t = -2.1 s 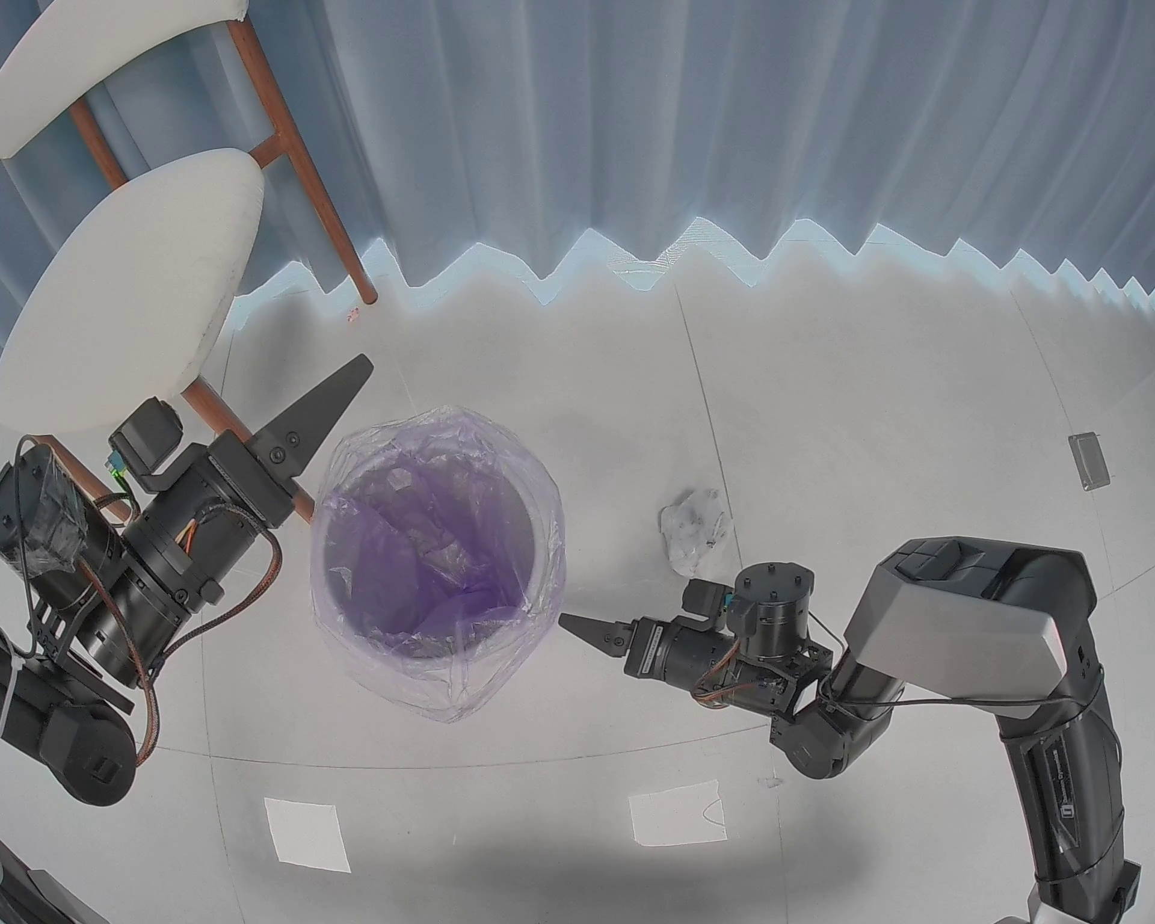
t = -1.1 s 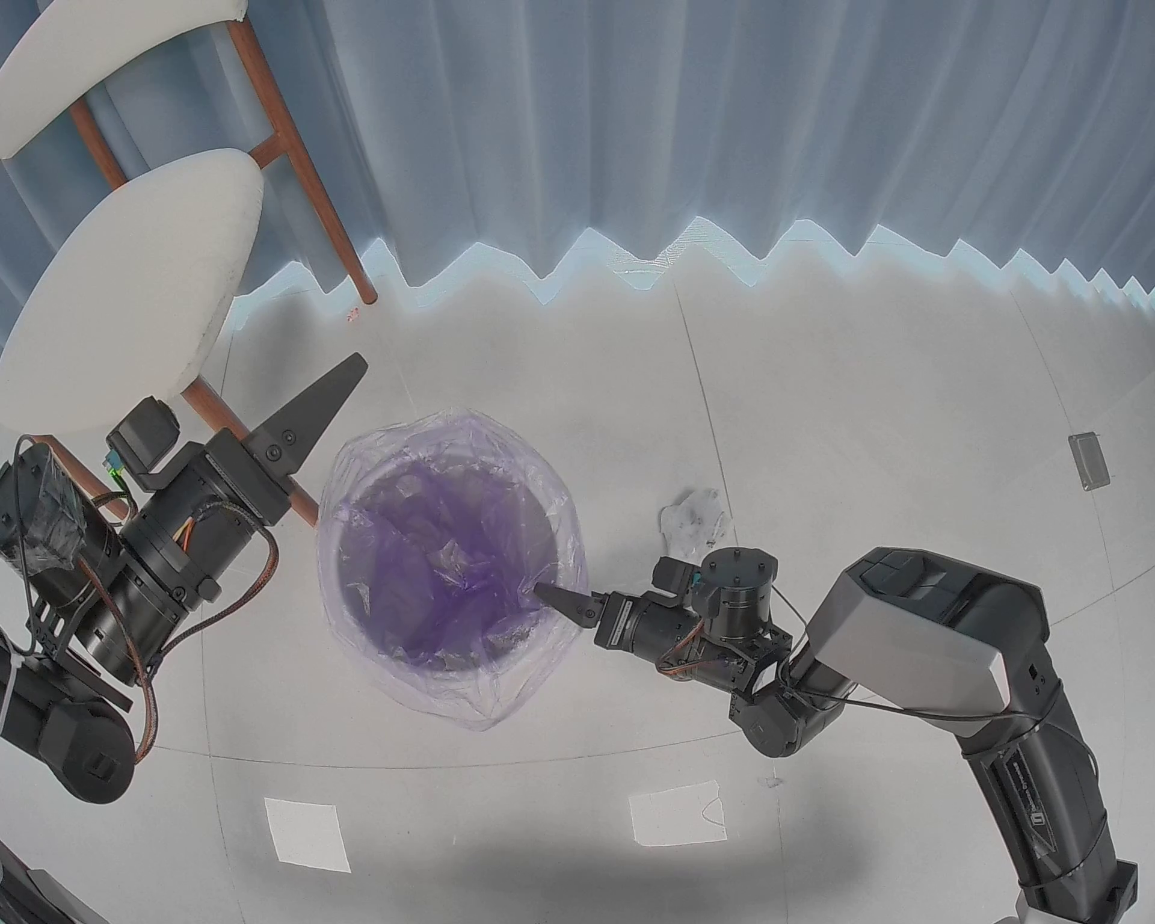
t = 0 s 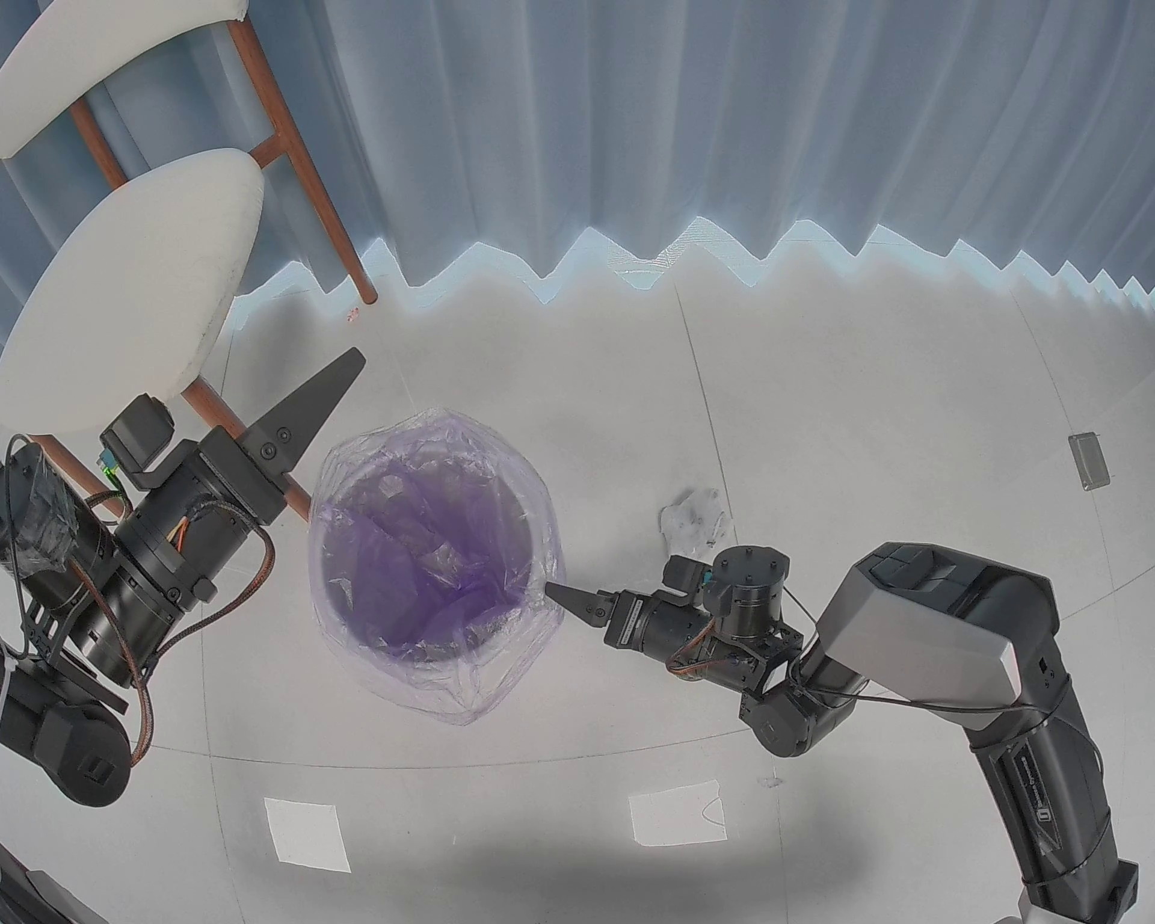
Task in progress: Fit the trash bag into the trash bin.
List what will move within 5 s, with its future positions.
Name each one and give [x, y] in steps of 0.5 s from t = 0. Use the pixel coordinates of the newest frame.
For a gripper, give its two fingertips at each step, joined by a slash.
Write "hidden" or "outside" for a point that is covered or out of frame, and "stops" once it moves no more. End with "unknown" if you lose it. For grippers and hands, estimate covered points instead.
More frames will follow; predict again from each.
robot's left gripper: [305, 395]/[354, 361] [308, 406]/[357, 374] [313, 413]/[364, 384] [317, 412]/[368, 384] [372, 480]/[423, 448] [419, 633]/[476, 606] [423, 687]/[485, 673] [413, 613]/[476, 596] [336, 692]/[400, 679] [347, 718]/[417, 730] [353, 695]/[420, 699]
robot's right gripper: [551, 591]/[602, 600] [543, 600]/[595, 613] [579, 582]/[637, 605] [614, 578]/[669, 615] [657, 616]/[707, 644] [694, 666]/[741, 690] stops

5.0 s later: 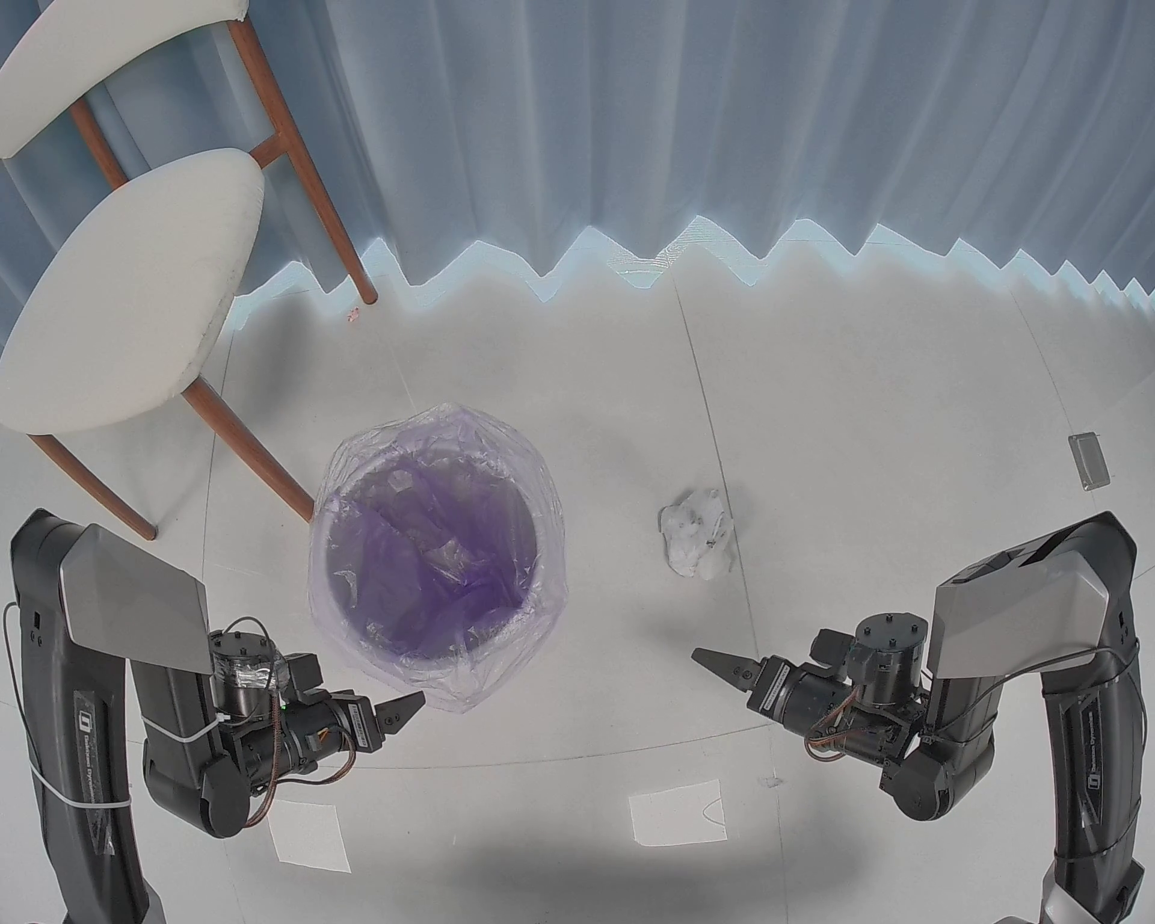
purple trash bag: [439, 554] [439, 554] [440, 549] [442, 544] [442, 546] [442, 547] [442, 548] [441, 549] [440, 550] [433, 562] [452, 595]
round trash bin: [433, 556] [433, 556] [433, 556] [433, 556] [433, 556] [433, 556] [433, 556] [433, 556] [433, 556] [432, 572] [473, 604]
robot's left gripper: [353, 695]/[420, 699] [373, 696]/[435, 689] [387, 689]/[446, 671] [379, 693]/[440, 675] [367, 710]/[433, 699] [339, 635]/[409, 637] [351, 460]/[414, 449] [291, 354]/[326, 308] [285, 355]/[309, 308] [286, 371]/[315, 336] [277, 360]/[307, 322]
robot's right gripper: [699, 661]/[745, 685] [699, 662]/[745, 687] [698, 663]/[744, 687] [698, 664]/[744, 689] [697, 671]/[745, 692] [661, 683]/[711, 706] [556, 672]/[631, 699] [516, 568]/[600, 608] [501, 557]/[583, 596] [513, 594]/[541, 605] [567, 594]/[579, 594]

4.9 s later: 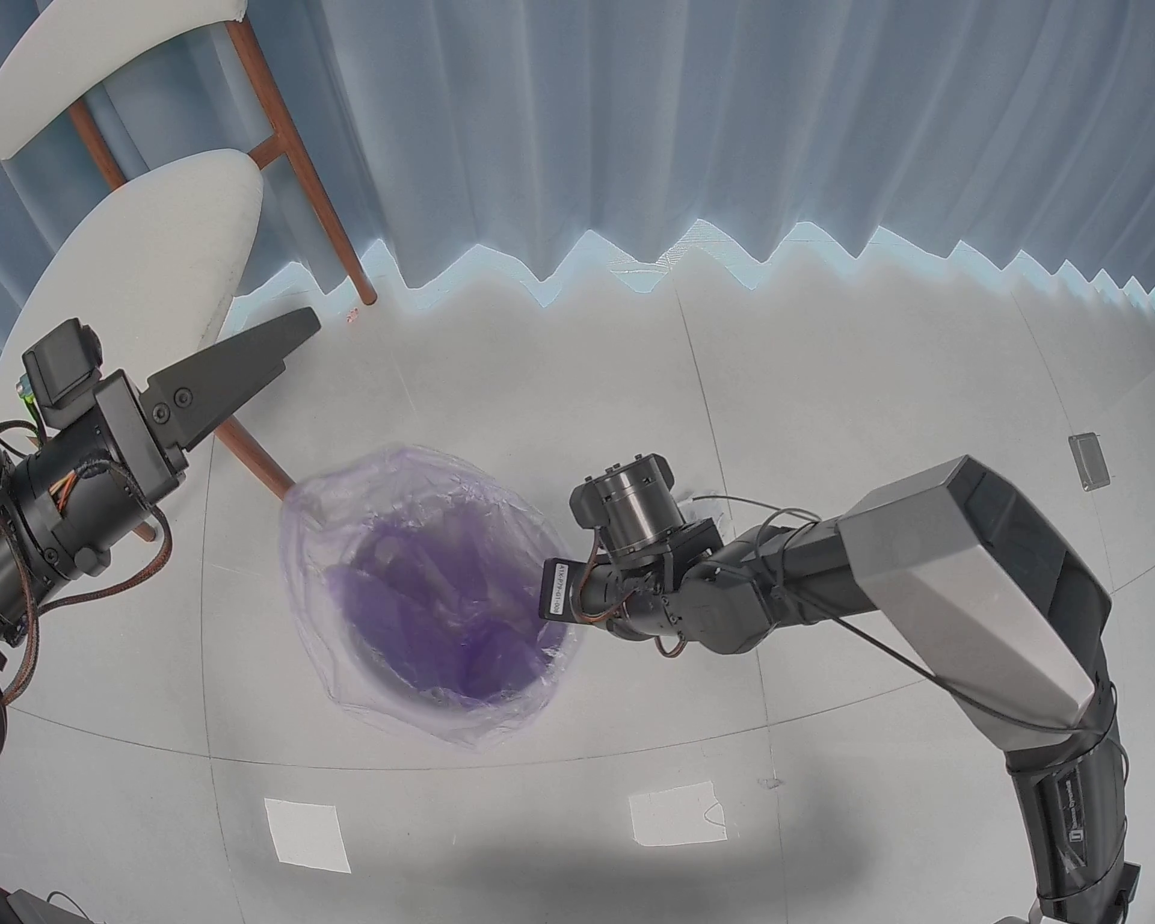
purple trash bag: [433, 594] [527, 599] [547, 592] [550, 591] [552, 590] [552, 590] [553, 591] [558, 596] [563, 597] [564, 591] [556, 590]
round trash bin: [455, 603] [547, 608] [570, 601] stops
robot's left gripper: [277, 360]/[307, 323] [299, 399]/[328, 373] [324, 438]/[358, 422] [334, 457]/[378, 433] [354, 506]/[407, 491] [403, 522]/[441, 499] [435, 539]/[448, 531] [449, 560]/[450, 559] [458, 567]/[460, 565] [437, 547]/[474, 530] [412, 450]/[452, 430]
robot's right gripper: [552, 598]/[564, 600] [640, 566]/[652, 563] [646, 570]/[675, 563] [611, 538]/[692, 527] [689, 505]/[762, 517] [776, 526]/[829, 538] [785, 543]/[836, 556] [781, 550]/[834, 562] [780, 553]/[833, 565] [783, 551]/[835, 564] [796, 488]/[838, 521]

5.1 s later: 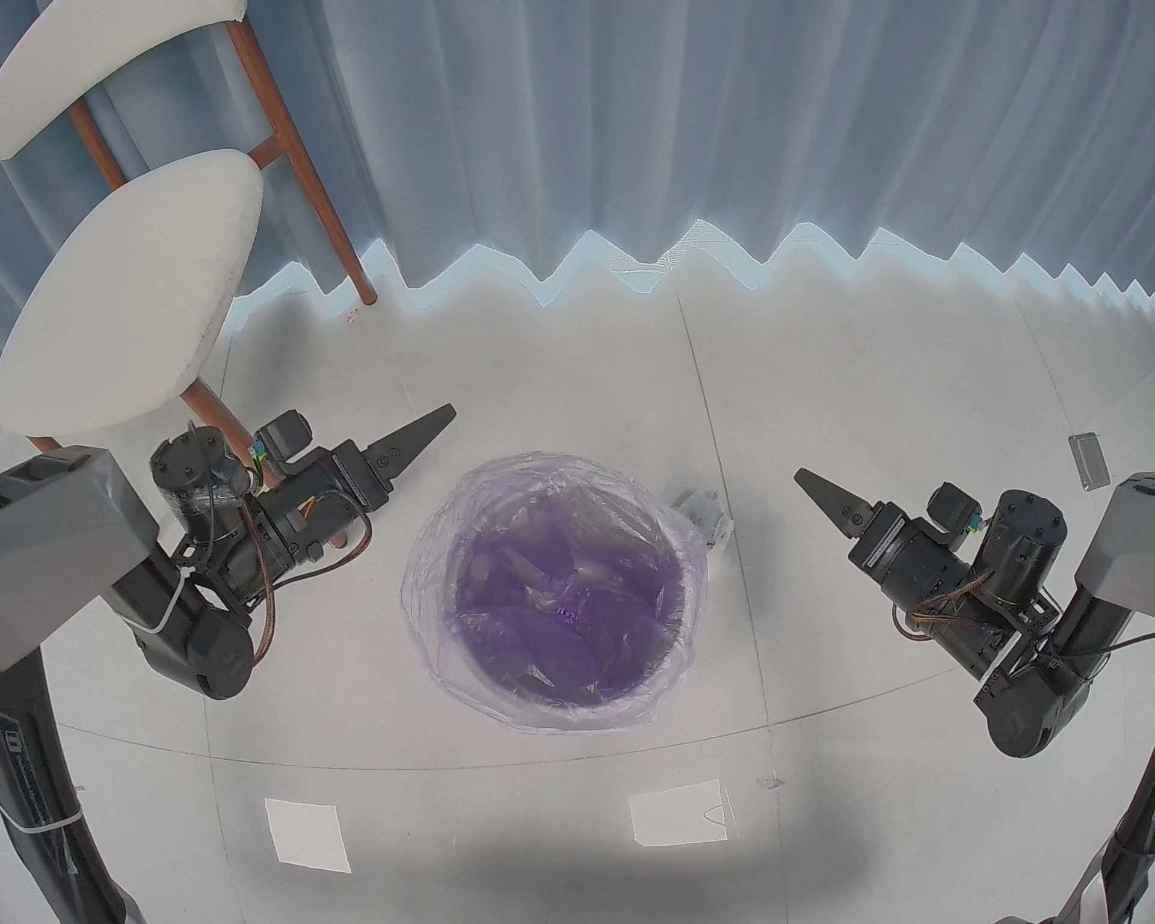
purple trash bag: [554, 590] [540, 594] [465, 596] [415, 605] [456, 606] [507, 610] [520, 619] stops
round trash bin: [568, 601] [554, 605] [468, 605] [412, 612] [458, 614] [518, 621] [531, 630] stops
crumpled white paper: [697, 532] [686, 536] [617, 539] [572, 547] [609, 549] [658, 546] [672, 540] [689, 519] [724, 480] [651, 469] [574, 535]
robot's left gripper: [408, 433]/[448, 413] [381, 359]/[420, 340] [358, 323]/[397, 307] [360, 342]/[403, 335] [364, 344]/[407, 339] [364, 345]/[408, 341] [368, 349]/[412, 346] [367, 348]/[411, 345] [364, 340]/[407, 337] stops
robot's right gripper: [802, 481]/[842, 516] [773, 507]/[822, 544] [701, 518]/[767, 529] [631, 577]/[699, 570] [621, 574]/[689, 567] [632, 544]/[696, 541] [681, 544]/[689, 543] [708, 534]/[712, 534] [753, 481]/[758, 481] [694, 462]/[699, 462] [610, 543]/[616, 542]

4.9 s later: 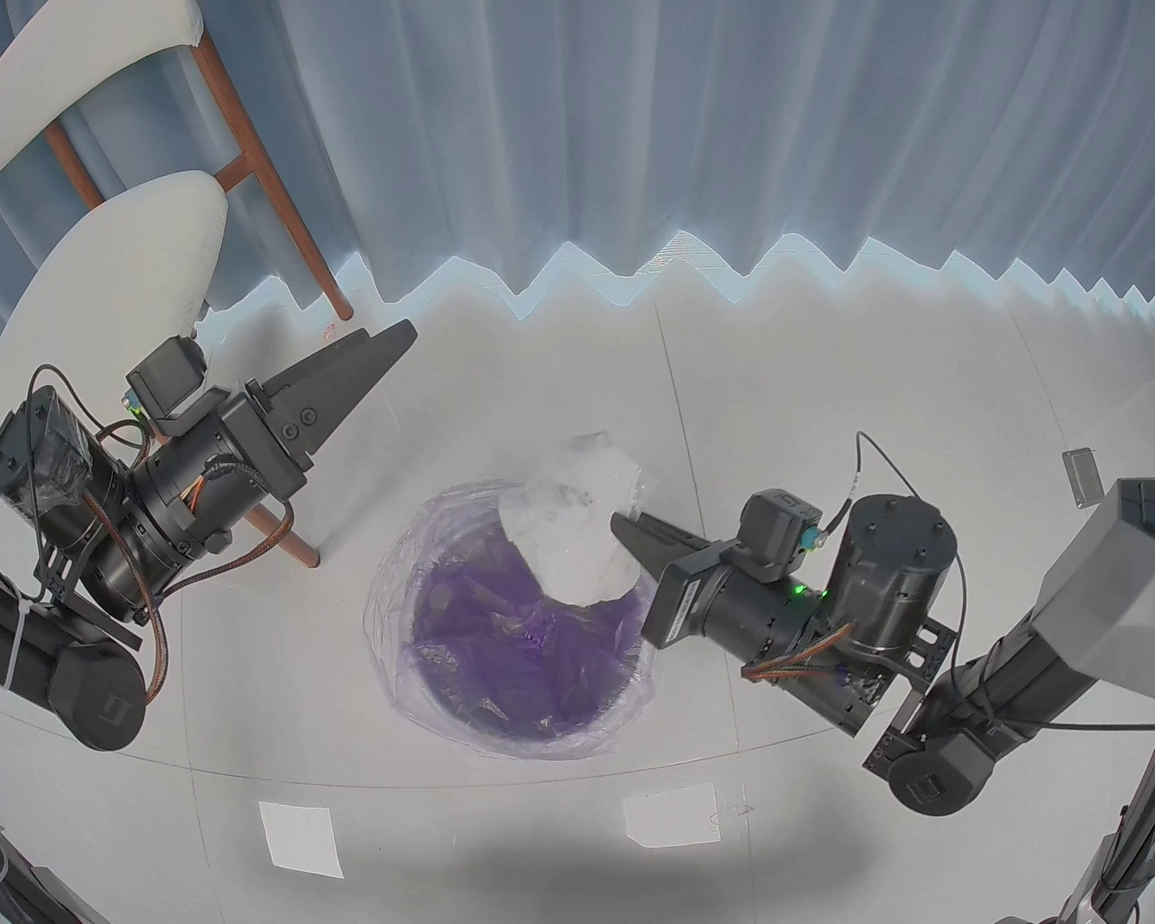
purple trash bag: [516, 619] [550, 621] [567, 628] [577, 632] stops
round trash bin: [531, 630] [568, 632] [585, 638] [596, 642] stops
crumpled white paper: [577, 520] [559, 597] [584, 624] [598, 641] [597, 640] [605, 638] stops
robot's left gripper: [362, 336]/[404, 333] [369, 341]/[412, 340] [374, 346]/[417, 347] [377, 351]/[427, 362] [377, 350]/[426, 360] [375, 348]/[424, 358] [371, 349]/[421, 359] [255, 364]/[279, 386] [121, 549]/[130, 593] [51, 710]/[106, 800] [81, 776]/[170, 834]
robot's right gripper: [620, 525]/[626, 524] [596, 603]/[601, 602] [633, 648]/[637, 646] [629, 644]/[634, 643] [626, 644]/[631, 642] [591, 651]/[660, 627] [605, 612]/[687, 586] [794, 508]/[875, 495] [1047, 503]/[1100, 509] [1137, 647]/outside [1094, 750]/[1151, 723]

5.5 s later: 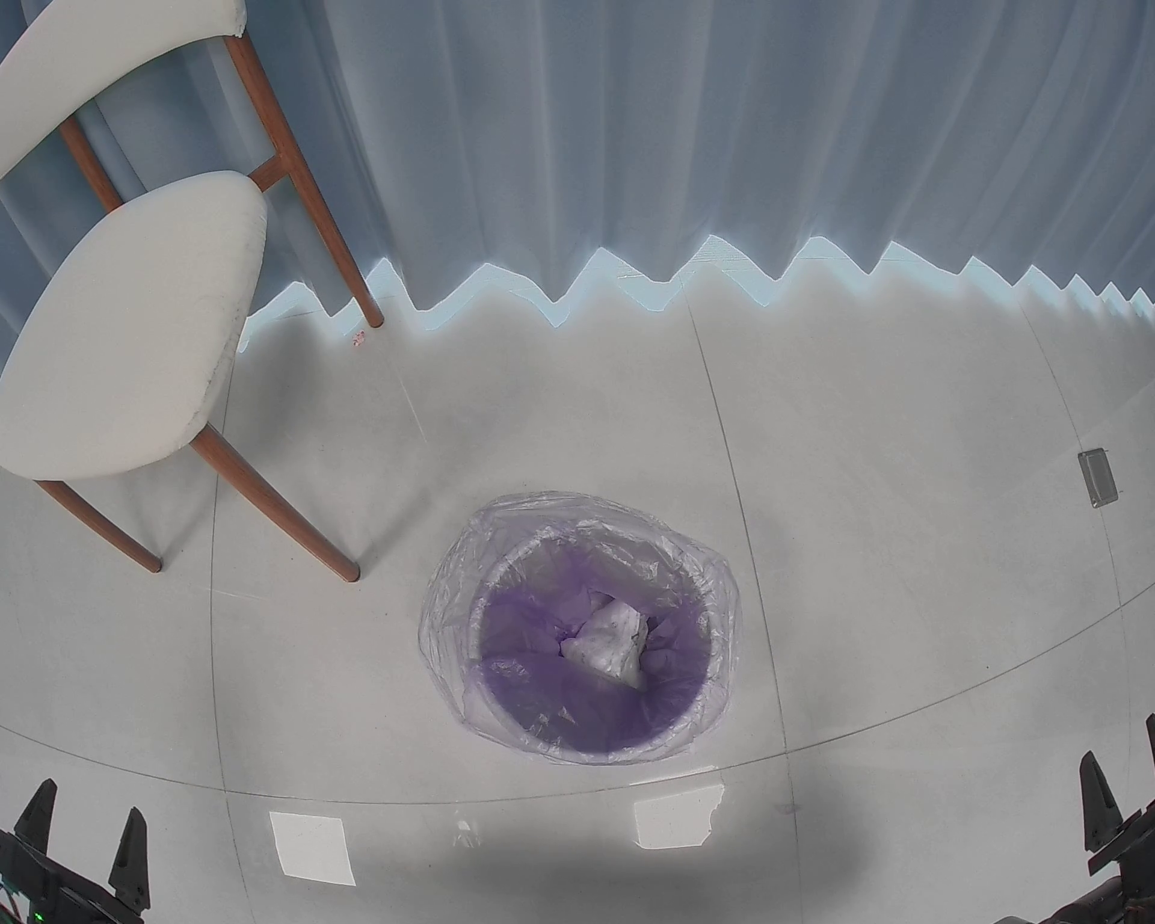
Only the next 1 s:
robot's right gripper: [1090, 758]/[1149, 725] [1091, 757]/[1152, 726] [1055, 802]/[1123, 735]

